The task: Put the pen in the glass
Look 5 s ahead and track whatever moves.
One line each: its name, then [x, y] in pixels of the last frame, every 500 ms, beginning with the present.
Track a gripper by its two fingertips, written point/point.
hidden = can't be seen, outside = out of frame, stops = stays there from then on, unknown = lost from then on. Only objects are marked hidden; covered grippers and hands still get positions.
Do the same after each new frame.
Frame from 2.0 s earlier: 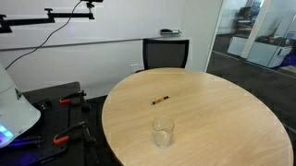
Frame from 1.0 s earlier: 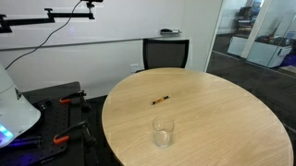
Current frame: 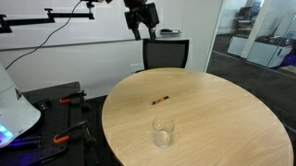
orange and black pen: [161, 100] [161, 100] [161, 100] [161, 100] [161, 100] [161, 100] [161, 100] [161, 100] [160, 98] [157, 96] [158, 83]
gripper: [154, 40]/[139, 40] [154, 46]/[140, 46] [154, 56]/[140, 54] [153, 79]/[142, 74] [160, 88]/[149, 82] [165, 95]/[154, 89] [166, 100]/[157, 94] [167, 100]/[159, 95] [164, 98]/[161, 97] [161, 96]/[159, 95] [162, 84]/[160, 83]

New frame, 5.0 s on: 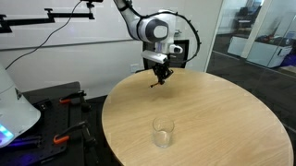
orange and black pen: [158, 83] [165, 71] [168, 72] [173, 74] [181, 75] [186, 76] [187, 78] [184, 79] [172, 84] [167, 100] [164, 108]
gripper: [162, 84]/[160, 83] [170, 71]/[169, 71] [171, 72]/[170, 71] [179, 74]/[178, 74] [186, 74]/[186, 73] [190, 76]/[191, 75] [191, 78]/[192, 77] [185, 79]/[188, 78] [172, 82]/[176, 82] [166, 100]/[170, 100] [164, 107]/[168, 108]

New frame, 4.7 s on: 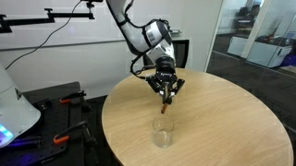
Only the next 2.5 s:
orange and black pen: [165, 105] [163, 109] [161, 114] [161, 119] [163, 126] [165, 131]
gripper: [165, 103]/[169, 104] [164, 110]/[168, 110] [162, 115]/[166, 115] [155, 112]/[172, 115] [153, 105]/[177, 110] [153, 92]/[179, 96]

